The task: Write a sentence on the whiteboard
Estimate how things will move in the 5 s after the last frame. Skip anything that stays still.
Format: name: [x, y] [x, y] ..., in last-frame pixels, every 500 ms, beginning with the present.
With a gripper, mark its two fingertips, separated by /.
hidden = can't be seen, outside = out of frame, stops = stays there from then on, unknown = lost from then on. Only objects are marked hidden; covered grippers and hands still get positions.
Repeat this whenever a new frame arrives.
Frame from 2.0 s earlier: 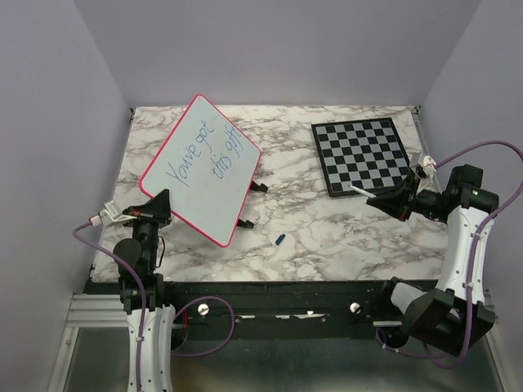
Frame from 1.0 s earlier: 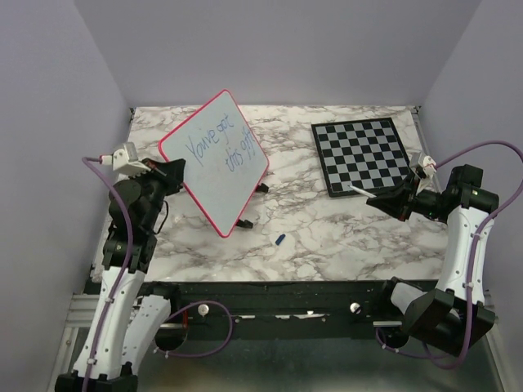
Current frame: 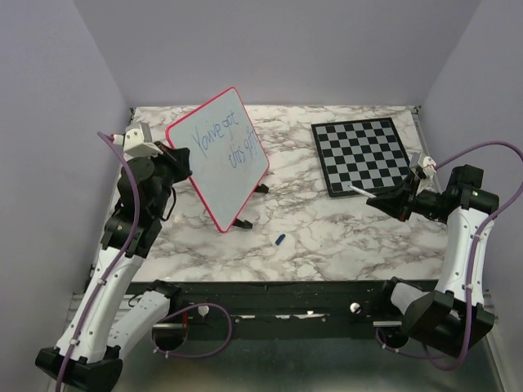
red-framed whiteboard: [220, 156] [212, 167] [215, 171] [215, 171] [216, 169] [215, 169] [213, 171] stops
robot's left gripper: [184, 148]/[184, 148] [178, 168]/[178, 168] [178, 182]/[178, 182] [178, 191]/[178, 191] [179, 190]/[179, 190] [178, 191]/[178, 191] [176, 194]/[176, 194] stops

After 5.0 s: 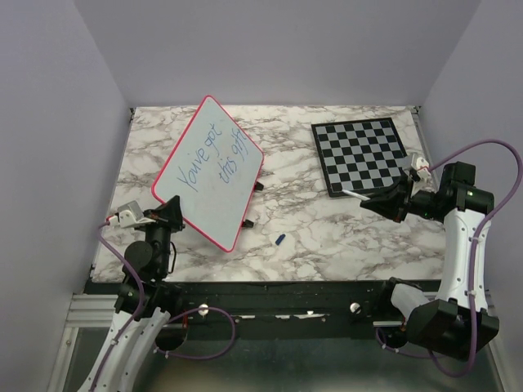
red-framed whiteboard: [210, 174] [213, 168] [220, 165] [217, 168] [223, 159] stops
robot's left gripper: [174, 196]/[174, 196] [178, 190]/[178, 190] [189, 190]/[189, 190] [187, 194]/[187, 194] [197, 188]/[197, 188] [194, 181]/[194, 181] [203, 172]/[203, 172] [205, 192]/[205, 192] stops

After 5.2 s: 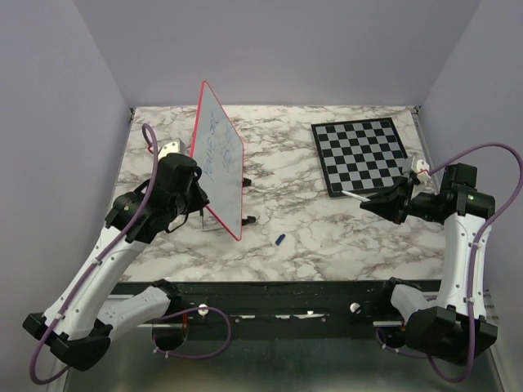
red-framed whiteboard: [219, 160] [218, 166] [217, 169] [215, 173] [212, 178] [208, 184] [206, 190] [205, 196] stops
robot's left gripper: [204, 196]/[204, 196] [206, 206]/[206, 206] [206, 216]/[206, 216] [209, 227]/[209, 227] [203, 235]/[206, 234] [194, 247]/[203, 243] [184, 252]/[200, 244] [180, 253]/[199, 243] [179, 255]/[198, 245] [175, 247]/[201, 231] [173, 219]/[199, 205]

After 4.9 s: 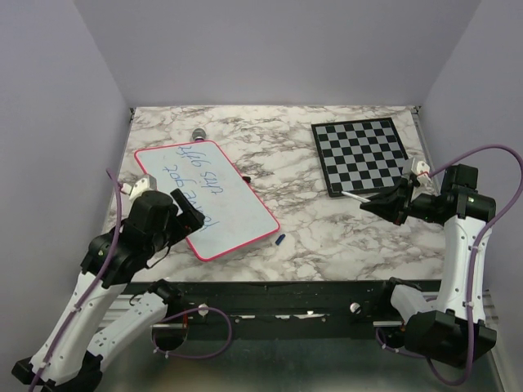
red-framed whiteboard: [206, 197] [206, 197] [206, 197] [203, 194] [189, 180] [185, 171] [187, 170] [190, 186] [192, 181] [195, 180] [197, 180]
wire stand with black feet: [228, 202] [228, 202] [228, 202] [227, 201] [221, 200] [219, 200] stops
robot's left gripper: [177, 230]/[202, 216] [134, 178]/[158, 162] [153, 199]/[168, 188] [171, 190]/[172, 189] [158, 170]/[158, 170] [159, 158]/[159, 158] [161, 153]/[161, 153] [166, 163]/[166, 163] [167, 157]/[167, 157] [170, 153]/[170, 153] [172, 151]/[173, 150]

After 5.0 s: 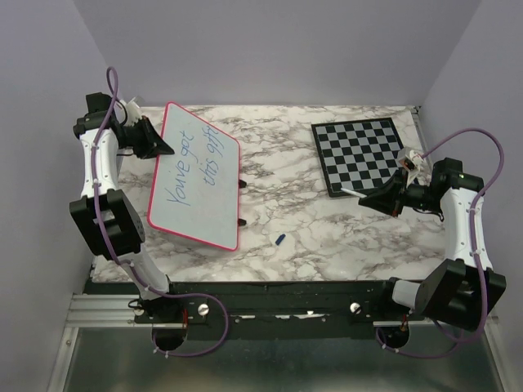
robot's left gripper: [172, 151]/[173, 150] [165, 155]/[171, 151] [159, 158]/[170, 150] [155, 160]/[168, 151] [152, 162]/[166, 152] [150, 167]/[166, 155] [125, 153]/[145, 139] [209, 139]/[230, 137] [270, 231]/[281, 235] [278, 234]/[286, 238] [281, 241]/[282, 242]

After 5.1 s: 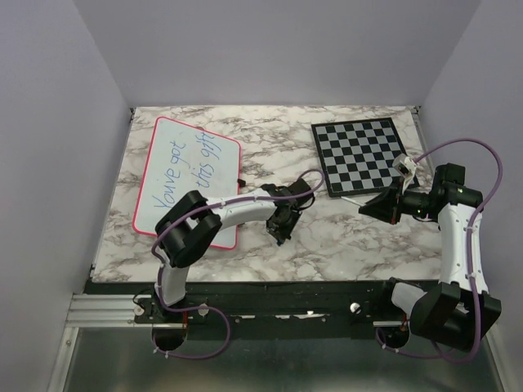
white marker: [362, 204] [356, 209] [351, 209] [358, 196] [357, 195] [353, 204] [350, 221] [348, 232] [343, 240] [340, 246] [339, 248]
blue marker cap: [280, 240] [326, 193] [367, 142] [379, 123] [381, 122] [382, 122] [382, 122] [382, 122] hidden [382, 122] [382, 122]
robot's left gripper: [282, 241]/[282, 241] [285, 226]/[285, 226] [288, 206]/[288, 207] [261, 179]/[283, 196] [267, 192]/[287, 209] [276, 193]/[292, 201] [263, 186]/[279, 198] [251, 185]/[270, 200] [243, 197]/[263, 213] [249, 211]/[268, 223] [256, 208]/[275, 218]
robot's right gripper: [360, 208]/[361, 207] [356, 213]/[357, 212] [349, 213]/[349, 212] [357, 198]/[357, 197] [357, 196]/[358, 195] [346, 211]/[346, 210] [347, 219]/[349, 217] [352, 216]/[358, 210] [364, 134]/[376, 124] [378, 113]/[395, 98] [389, 99]/[395, 97]

